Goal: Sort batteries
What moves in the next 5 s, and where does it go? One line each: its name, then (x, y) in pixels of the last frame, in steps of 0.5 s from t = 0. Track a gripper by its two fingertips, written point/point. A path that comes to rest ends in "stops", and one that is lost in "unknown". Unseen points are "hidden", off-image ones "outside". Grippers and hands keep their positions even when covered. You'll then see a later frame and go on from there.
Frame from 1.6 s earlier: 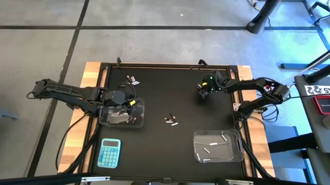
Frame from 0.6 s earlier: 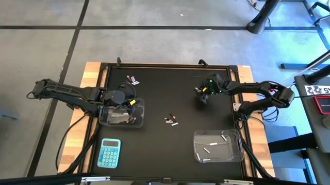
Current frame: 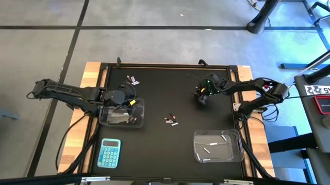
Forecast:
black and copper battery: (193, 94) (179, 99) (168, 104) (167, 106) (166, 107) (166, 108) (152, 103) hidden (128, 120) stops
left gripper: (130, 109)/(127, 105) (142, 107)/(139, 101) (152, 105)/(151, 98) (160, 107)/(158, 102) (167, 109)/(166, 106) (166, 109)/(166, 108) (152, 104)/(152, 102) (137, 113)/(136, 111) (131, 118)/(128, 116) (130, 116)/(126, 113) (133, 110)/(129, 105)
right gripper: (193, 95)/(194, 92) (179, 100)/(180, 98) (168, 105)/(168, 103) (167, 107)/(167, 105) (167, 108)/(167, 106) (167, 109)/(166, 107) (167, 105)/(168, 97) (167, 104)/(168, 96) (167, 104)/(169, 96) (170, 101)/(173, 94) (187, 94)/(190, 88)

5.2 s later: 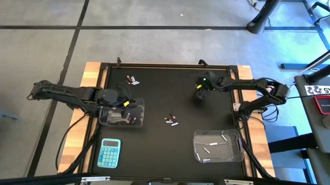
silver battery: hidden hidden (183, 95) (190, 114) (197, 133) (202, 145) (204, 146) (206, 148) stops
left gripper: (135, 106)/(131, 100) (139, 105)/(136, 99) (143, 104)/(140, 99) (149, 107)/(147, 102) (155, 111)/(154, 105) (158, 113)/(158, 107) (158, 114)/(158, 108) (158, 115)/(158, 109) (157, 114)/(157, 108) (157, 112)/(157, 106) (156, 110)/(156, 104)
right gripper: (196, 90)/(199, 85) (190, 93)/(192, 89) (183, 96)/(184, 94) (191, 115)/(191, 113) (198, 134)/(197, 132) (203, 145)/(201, 143) (203, 144)/(201, 141) (204, 142)/(201, 139) (195, 135)/(194, 132) (180, 124)/(181, 120) (171, 117)/(173, 114)

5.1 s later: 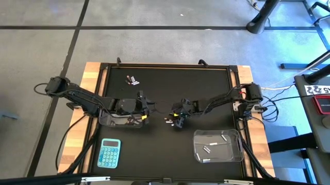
black and copper battery: (129, 120) (129, 120) (129, 120) (129, 120) (129, 120) (129, 120) (129, 120) (129, 120) hidden hidden (118, 110)
black and copper battery: (172, 116) (163, 105) (162, 109) (162, 109) (158, 109) hidden hidden hidden hidden hidden (127, 113)
left gripper: (156, 110)/(156, 103) (157, 110)/(157, 104) (161, 110)/(161, 105) (162, 110)/(162, 107) (159, 110)/(159, 108) (147, 112)/(146, 110) (131, 115)/(129, 113) (125, 117)/(122, 114) (123, 115)/(119, 112) (122, 113)/(118, 109) (121, 110)/(117, 106)
right gripper: (171, 117)/(173, 115) (163, 107)/(164, 105) (162, 109)/(162, 108) (162, 109)/(162, 108) (165, 107)/(166, 102) (166, 105)/(169, 96) (166, 103)/(170, 95) (166, 103)/(170, 95) (166, 103)/(170, 95) (163, 107)/(168, 99) (161, 110)/(166, 103)

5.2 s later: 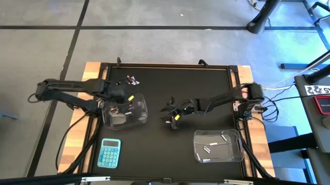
left gripper: (121, 109)/(117, 105) (122, 116)/(119, 112) (124, 122)/(121, 118) (127, 125)/(123, 121) (131, 123)/(128, 118) (134, 120)/(132, 116) (138, 119)/(136, 114) (141, 118)/(140, 112) (144, 118)/(143, 110) stops
right gripper: (160, 112)/(165, 105) (157, 114)/(161, 107) (154, 116)/(157, 110) (155, 118)/(157, 112) (161, 118)/(162, 112) (166, 118)/(167, 112) (168, 119)/(168, 113) (169, 121)/(169, 116) (170, 123)/(170, 118) (174, 125)/(173, 122) (175, 125)/(174, 122)

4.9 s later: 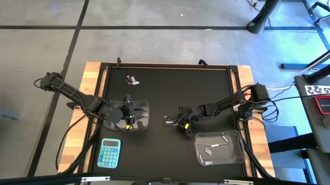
silver battery: (175, 124) (177, 124) (179, 123) (178, 123) (177, 122) (187, 130) (200, 139) (206, 144) (207, 147) (207, 149) (208, 150)
left gripper: (144, 117)/(143, 109) (144, 117)/(143, 109) (144, 117)/(143, 109) (144, 117)/(143, 109) (144, 117)/(143, 109) (144, 117)/(144, 109) (145, 116)/(144, 109) (146, 115)/(144, 108) (147, 113)/(145, 106) stops
right gripper: (174, 125)/(173, 122) (176, 124)/(176, 120) (178, 122)/(178, 118) (178, 122)/(178, 119) (177, 123)/(177, 120) (187, 131)/(187, 128) (200, 140)/(199, 138) (206, 145)/(204, 142) (206, 147)/(203, 144) (200, 138)/(199, 132) (188, 122)/(189, 115)

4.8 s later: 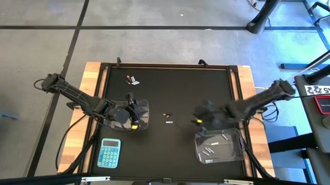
silver battery: (169, 122) (169, 122) (169, 122) (174, 125) (188, 134) (201, 143) (209, 148) hidden hidden hidden hidden
right gripper: (191, 122)/(193, 114) (183, 122)/(184, 117) (174, 123)/(175, 119) (175, 127)/(174, 124) (189, 135)/(188, 133) (203, 144)/(201, 142) (210, 149)/(209, 147) (209, 149)/(207, 146) (208, 148)/(205, 145) (198, 140)/(197, 135) (184, 125)/(183, 120)

